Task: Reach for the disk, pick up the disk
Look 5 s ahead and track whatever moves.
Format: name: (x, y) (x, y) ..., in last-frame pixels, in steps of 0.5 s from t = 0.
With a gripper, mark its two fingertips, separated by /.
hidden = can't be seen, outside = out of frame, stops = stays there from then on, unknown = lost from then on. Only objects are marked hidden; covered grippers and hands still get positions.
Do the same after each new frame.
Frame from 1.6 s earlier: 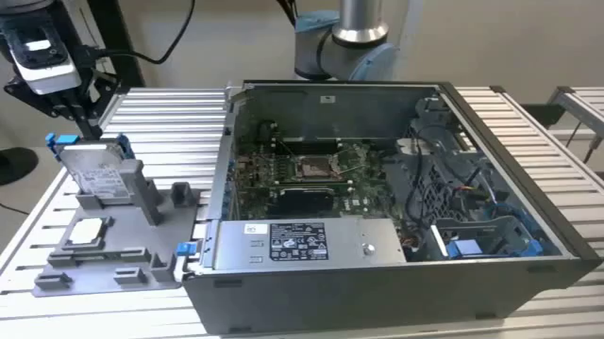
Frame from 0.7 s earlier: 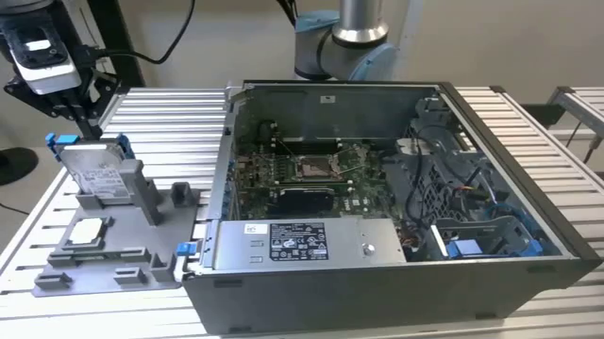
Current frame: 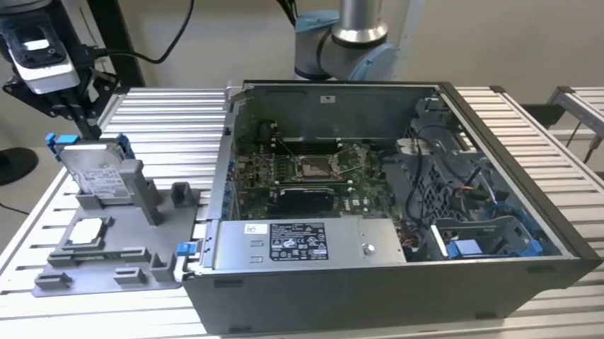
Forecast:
black robot gripper: (90, 140)/(96, 138) (82, 138)/(88, 136) (74, 136)/(80, 134) (66, 134)/(72, 132) (61, 132)/(67, 130) (58, 130)/(64, 128) stops

